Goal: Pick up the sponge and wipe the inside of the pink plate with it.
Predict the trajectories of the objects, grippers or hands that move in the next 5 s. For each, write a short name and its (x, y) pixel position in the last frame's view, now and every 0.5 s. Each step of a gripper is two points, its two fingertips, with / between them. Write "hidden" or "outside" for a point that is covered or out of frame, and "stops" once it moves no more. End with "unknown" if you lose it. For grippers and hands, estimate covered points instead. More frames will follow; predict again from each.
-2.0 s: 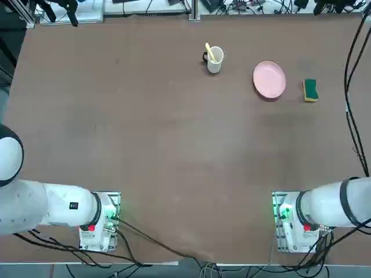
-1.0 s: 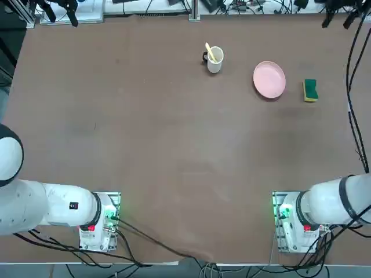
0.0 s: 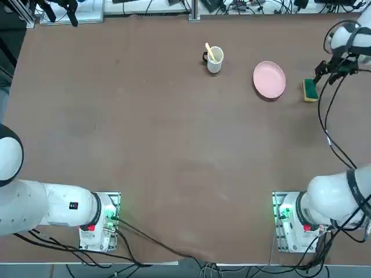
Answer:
green and yellow sponge: (311, 90) (311, 90) (311, 90) (311, 90) (311, 90) (310, 90) (310, 89) (311, 82) (305, 70) (284, 67) (272, 77)
right gripper: (315, 82)/(330, 84) (311, 90)/(326, 92) (308, 86)/(322, 89) (307, 86)/(321, 89) (305, 86)/(318, 89) (303, 87)/(315, 89) (303, 88)/(314, 87) (306, 81)/(314, 80) (301, 67)/(308, 66) (280, 64)/(287, 63) (268, 73)/(274, 74)

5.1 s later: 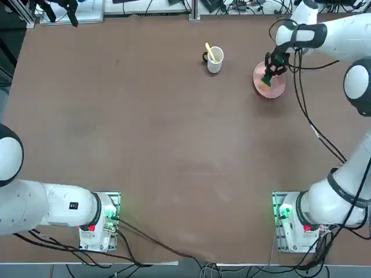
green and yellow sponge: (268, 80) (271, 85) (276, 85) (277, 81) (272, 76) (265, 75) (261, 77) (264, 83) (272, 88) (278, 87) (276, 82)
right gripper: (265, 76)/(271, 76) (268, 81)/(275, 82) (272, 82)/(279, 82) (273, 78)/(281, 78) (268, 73)/(275, 73) (261, 73)/(268, 73) (257, 75)/(264, 75) (261, 80)/(267, 82) (270, 84)/(276, 87) (275, 83)/(281, 86) (272, 79)/(279, 80)

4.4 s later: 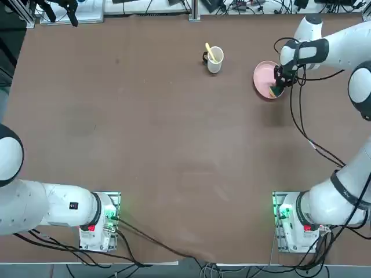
green and yellow sponge: (278, 88) (276, 83) (274, 78) (268, 78) (263, 80) (265, 84) (269, 87) (274, 88) (284, 85) (301, 80) (311, 82)
right gripper: (276, 84)/(282, 87) (273, 80)/(279, 82) (270, 75)/(277, 76) (264, 75)/(271, 76) (260, 77)/(267, 78) (262, 81)/(269, 83) (267, 84)/(272, 87) (272, 85)/(278, 87) (282, 82)/(289, 84) (298, 79)/(305, 79) (306, 81)/(314, 80)

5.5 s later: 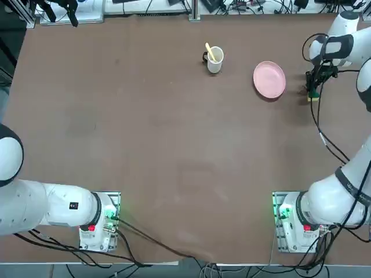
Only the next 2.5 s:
right gripper: (307, 90)/(316, 88) (303, 93)/(315, 90) (304, 81)/(319, 81) (311, 46)/(328, 45) (316, 16)/(335, 16) (316, 8)/(336, 8)

